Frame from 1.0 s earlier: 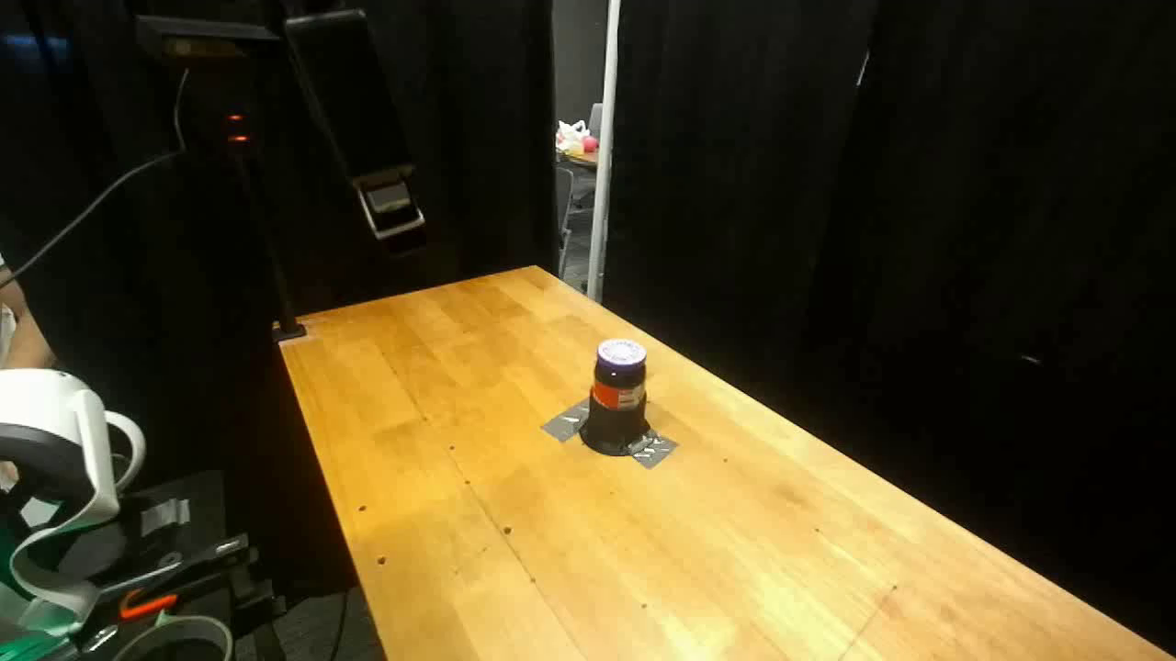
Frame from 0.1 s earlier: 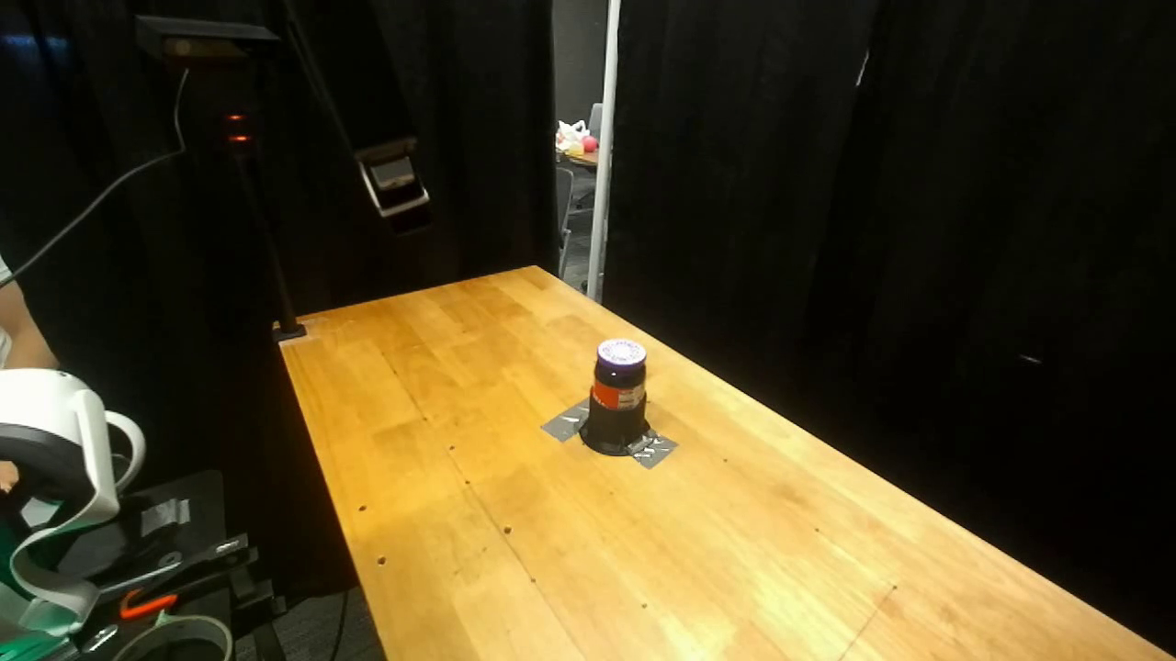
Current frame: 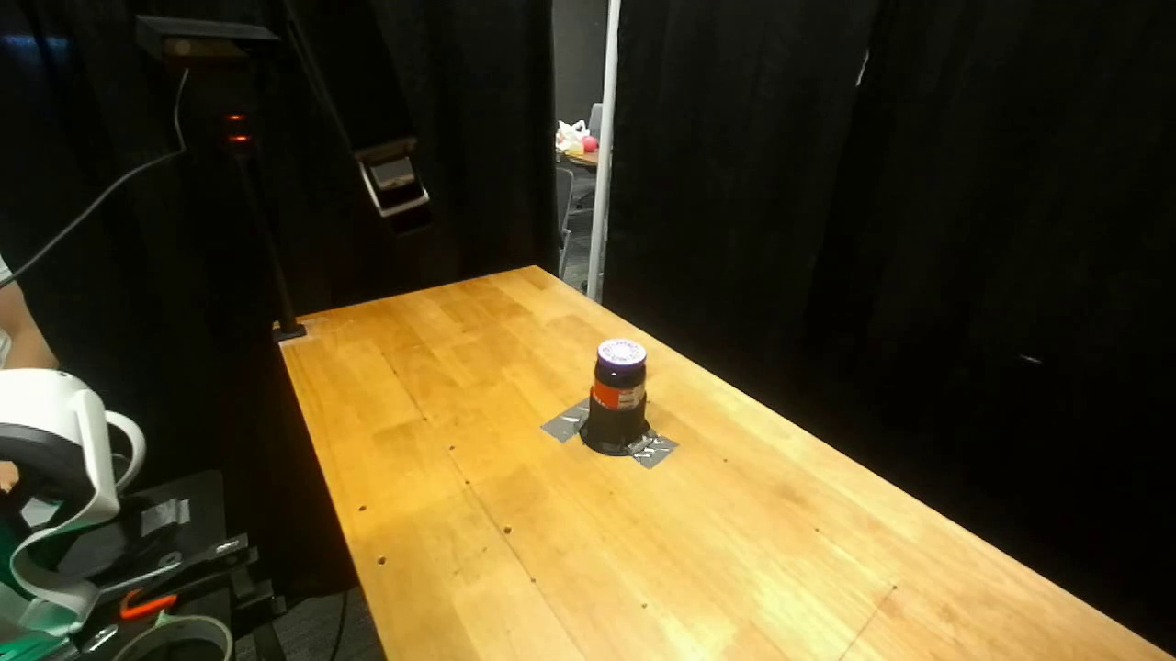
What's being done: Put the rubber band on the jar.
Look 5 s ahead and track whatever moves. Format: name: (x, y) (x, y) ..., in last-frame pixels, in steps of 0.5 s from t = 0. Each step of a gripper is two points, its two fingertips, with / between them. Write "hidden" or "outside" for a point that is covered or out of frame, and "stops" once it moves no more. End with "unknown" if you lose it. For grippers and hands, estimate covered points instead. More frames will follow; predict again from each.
thin rubber band: (386, 207) (423, 217) (511, 250) (571, 303) (594, 320) (614, 334) (632, 349) (635, 361) (630, 367) (609, 373) (598, 381)
gripper: (418, 230)/(394, 187) (457, 234)/(424, 201) (543, 276)/(502, 249) (596, 323)/(557, 291) (612, 336)/(572, 306) (637, 353)/(596, 324) (653, 365)/(612, 335) (660, 375)/(619, 344) (657, 382)/(615, 351) (629, 392)/(587, 360) (615, 405)/(572, 371)

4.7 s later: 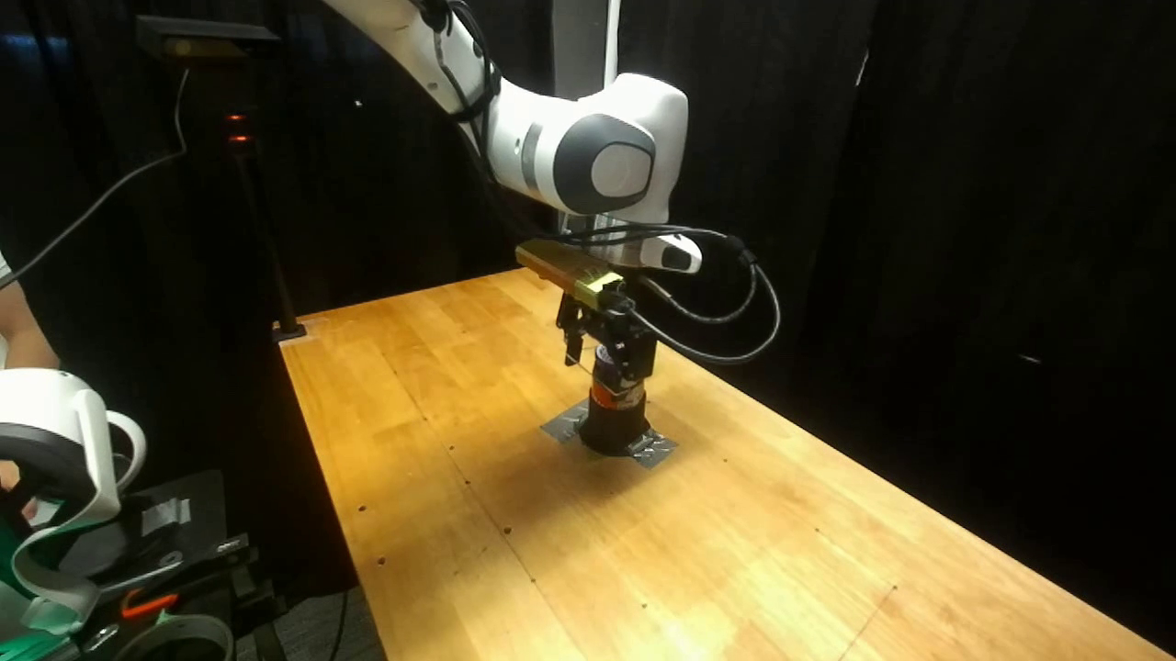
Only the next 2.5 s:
thin rubber band: (594, 376) (602, 386) (609, 393) stops
gripper: (617, 399)/(573, 366) (620, 408)/(578, 374) (622, 418)/(584, 385) (611, 396)/(596, 382) (595, 382)/(592, 378) (599, 371)/(597, 368)

